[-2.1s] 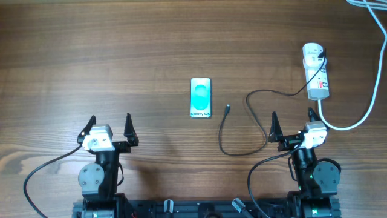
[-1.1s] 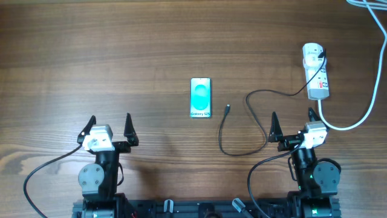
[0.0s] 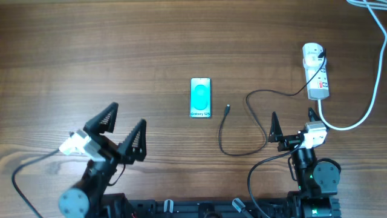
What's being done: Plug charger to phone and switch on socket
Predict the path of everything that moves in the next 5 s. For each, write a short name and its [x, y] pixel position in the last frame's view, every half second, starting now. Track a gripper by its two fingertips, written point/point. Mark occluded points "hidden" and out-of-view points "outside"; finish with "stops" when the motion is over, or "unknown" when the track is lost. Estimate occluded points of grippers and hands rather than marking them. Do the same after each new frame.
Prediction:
robot's left gripper: [115, 102]/[142, 118] [149, 101]/[169, 94] [164, 92]/[195, 86] [187, 96]/[215, 92] [187, 96]/[214, 95] [185, 97]/[212, 97] [188, 96]/[214, 96] [188, 96]/[214, 96] [189, 96]/[211, 97] stops

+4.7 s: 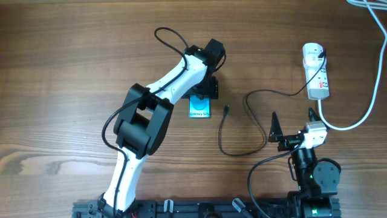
phone with turquoise screen: [200, 97] [200, 97] [204, 91] [201, 78] [190, 64] [184, 64] [186, 69] [190, 71] stops
robot's left gripper: [190, 97]/[210, 98] [190, 97]/[209, 98] [193, 100]/[211, 96] [202, 82]/[209, 65] [185, 69]/[185, 48] [184, 70]/[184, 49] [184, 75]/[184, 53] [191, 79]/[192, 57] stops

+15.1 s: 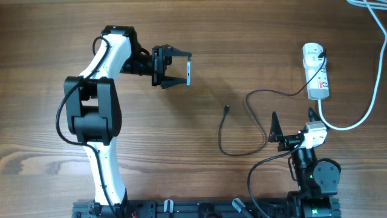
robot's right gripper: [274, 113]/[308, 109] [271, 113]/[301, 110] [278, 113]/[280, 110] [270, 109]/[293, 111] [258, 115]/[285, 119] [203, 109]/[239, 102] [174, 89]/[210, 82] [177, 71]/[204, 70] [180, 70]/[200, 69] [183, 69]/[194, 68] [185, 70]/[191, 70]

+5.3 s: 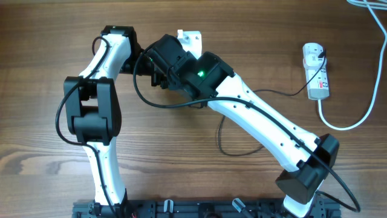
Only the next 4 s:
phone with turquoise screen: hidden hidden hidden [188, 66] [188, 66] [189, 66] [190, 66] [185, 66] [160, 63]
robot's left gripper: [189, 78]/[190, 56] [189, 82]/[189, 49] [189, 80]/[189, 51] [189, 76]/[189, 52] [189, 71]/[190, 57] [190, 67]/[190, 61] [190, 65]/[190, 64] [190, 68]/[190, 67] [164, 62]/[164, 62]
robot's right gripper: [187, 70]/[189, 70] [186, 70]/[188, 70] [199, 66]/[199, 67] [195, 68]/[196, 69] [191, 67]/[191, 68] [190, 66]/[190, 67] [190, 43]/[207, 75] [264, 61]/[297, 81] [229, 76]/[261, 83]

